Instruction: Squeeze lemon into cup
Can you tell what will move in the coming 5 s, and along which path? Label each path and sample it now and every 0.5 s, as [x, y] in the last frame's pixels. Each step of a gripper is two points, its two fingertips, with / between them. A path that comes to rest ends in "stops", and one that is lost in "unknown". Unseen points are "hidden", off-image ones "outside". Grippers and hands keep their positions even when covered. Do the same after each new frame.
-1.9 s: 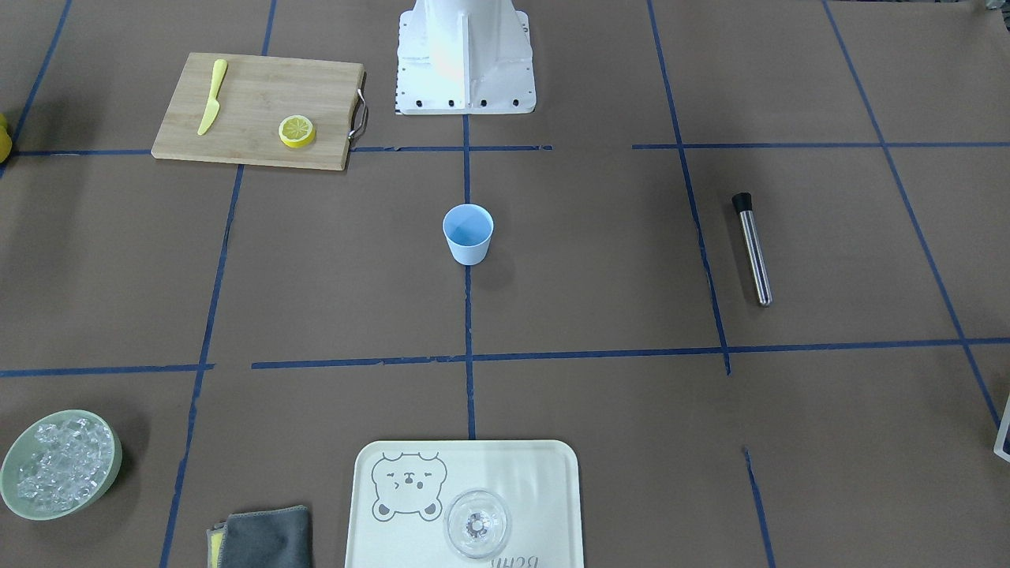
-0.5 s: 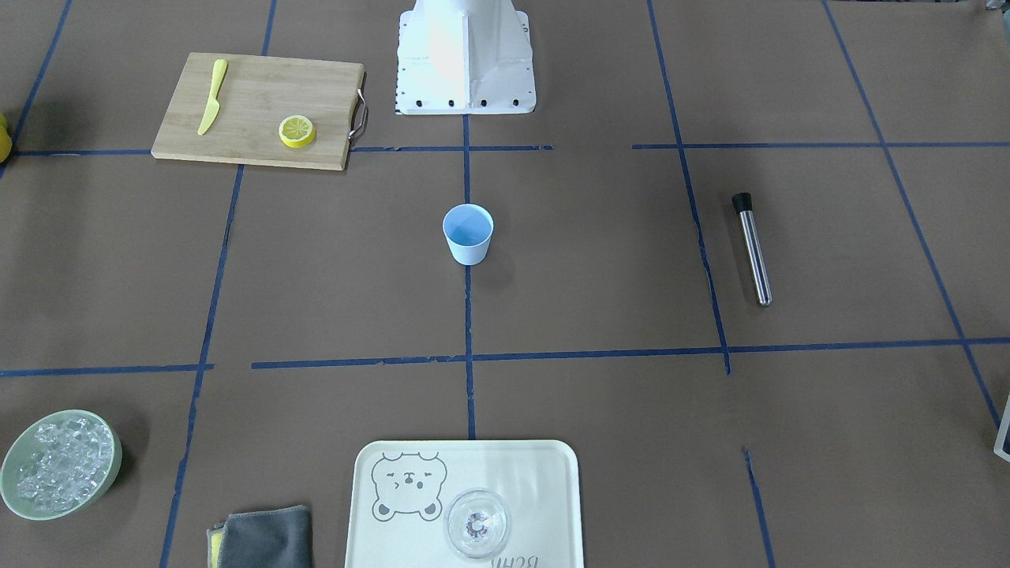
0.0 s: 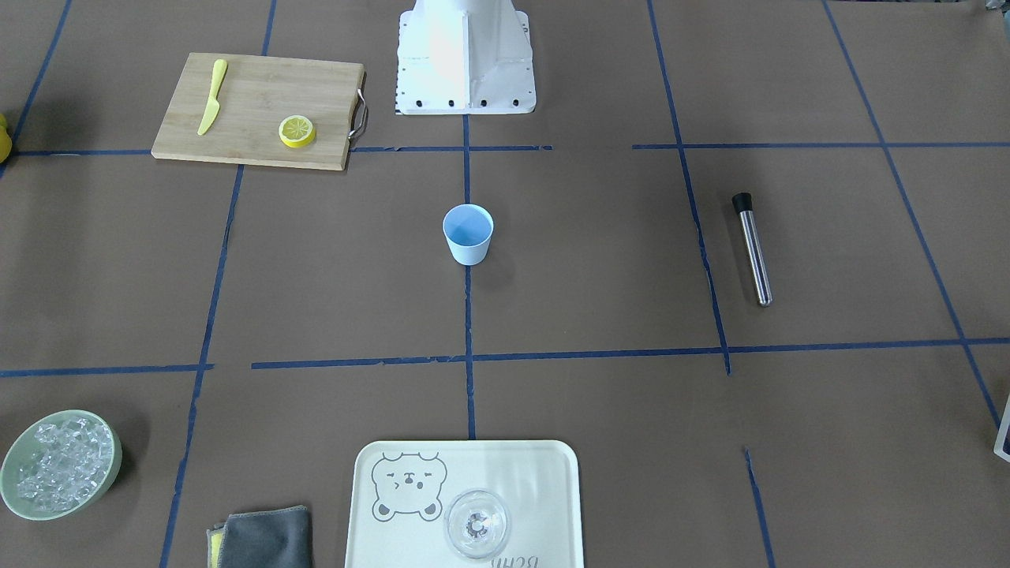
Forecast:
robot's right gripper: outside outside [191, 181]/[130, 193] [286, 147]/[232, 156] [323, 135]/[271, 141] [328, 138]/[278, 144] [328, 135]/[278, 141] [322, 133]/[276, 139] [317, 136]/[279, 140] [316, 135]/[283, 139] [319, 128]/[289, 133]

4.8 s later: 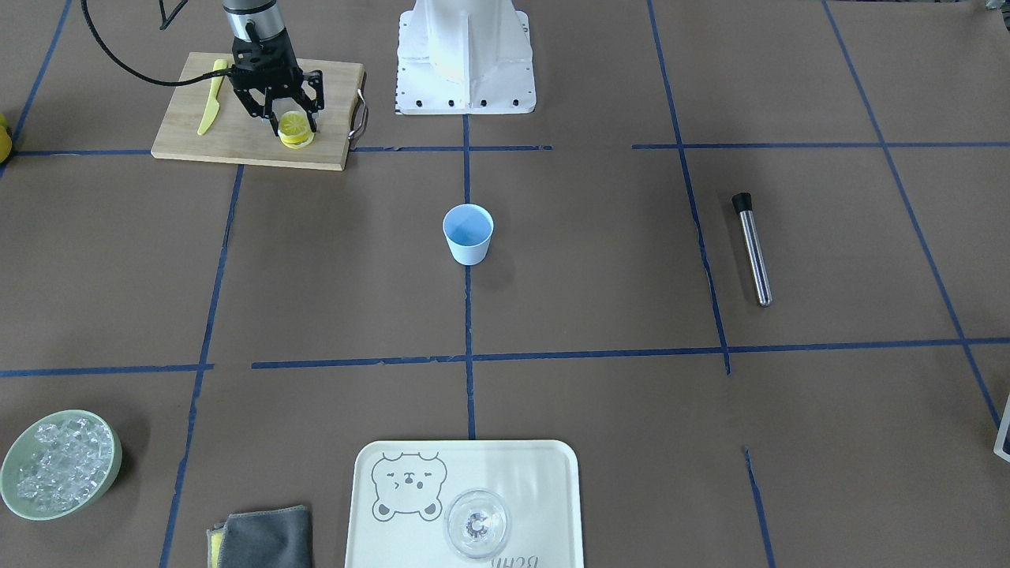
lemon slice: [294, 125] [294, 123] [313, 123] [361, 126] [405, 136] [437, 168] [467, 200] [469, 205] [468, 216] [468, 228] [467, 237]
lemon slice: [295, 131] [305, 132] [321, 137] [347, 149] [368, 159] stops
robot's right gripper: [317, 132]/[287, 136] [319, 129]/[288, 134] [328, 135]/[301, 138] [386, 138]/[360, 139] [439, 156]/[411, 156] [465, 192]/[437, 191] [483, 220]/[455, 219] [488, 224]/[457, 223] [505, 215]/[445, 213] [459, 207]/[394, 212] [317, 239]/[244, 257]

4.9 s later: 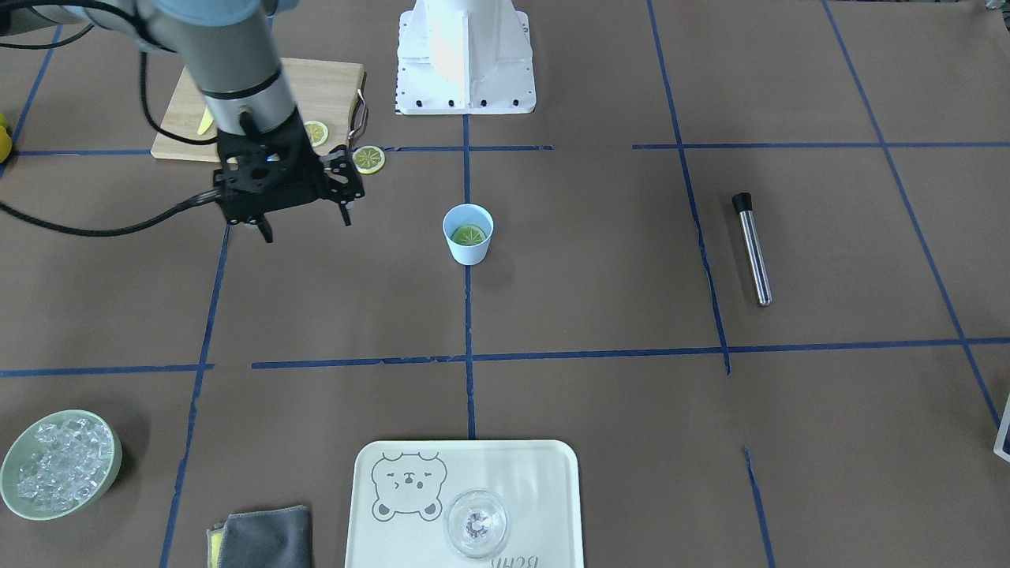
steel muddler with black tip: [753, 248] [753, 248] [753, 248] [753, 248] [753, 248] [751, 248] [748, 248] [737, 250] [693, 263] [634, 261] [564, 247]
robot's left gripper: outside outside [986, 254]/[916, 224] [877, 272]/[825, 264] [796, 273]/[760, 271] [775, 276]/[741, 273] [763, 281]/[739, 279] [752, 278]/[737, 276] [707, 291]/[688, 284] [607, 281]/[588, 269] [488, 235]/[470, 218]
robot's right gripper: [355, 231]/[284, 246] [139, 257]/[60, 279] outside outside outside outside outside outside outside outside outside

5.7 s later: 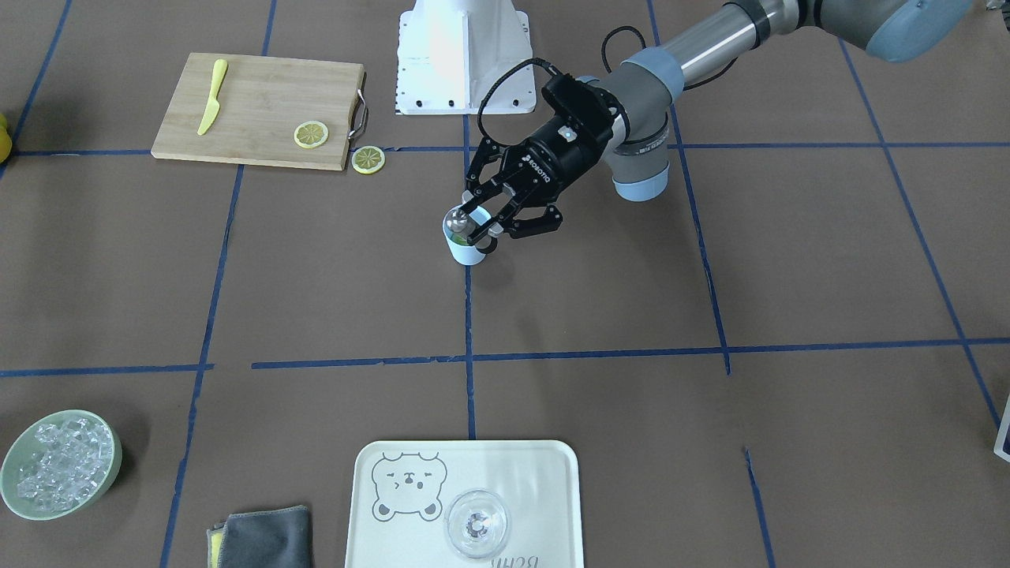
steel muddler with black tip: [464, 229] [460, 229] [457, 229] [451, 220] [444, 200] [471, 222] [568, 243] [666, 265] [715, 267] [761, 267] [771, 267]
robot's left gripper: [460, 246]/[445, 230] [442, 232]/[428, 216] [444, 237]/[431, 222] [443, 235]/[430, 222] [431, 202]/[416, 186] [456, 238]/[439, 224] [553, 281]/[536, 270] [676, 291]/[655, 283] [741, 287]/[720, 284] [778, 291]/[759, 289] [788, 296]/[770, 298]

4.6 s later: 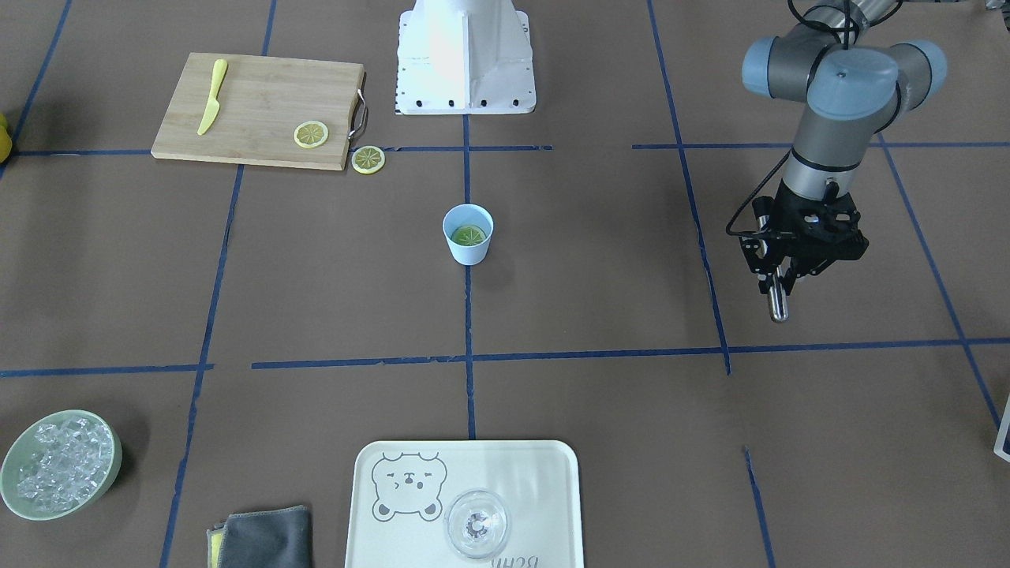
steel muddler with black tip: [772, 267] [770, 267] [756, 264] [740, 260] stops
robot's left gripper: [784, 293]/[765, 292] [787, 296]/[770, 298] [766, 290]/[750, 292] [767, 286]/[738, 288] [791, 274]/[733, 271] [949, 268]/[877, 251] outside outside outside outside outside

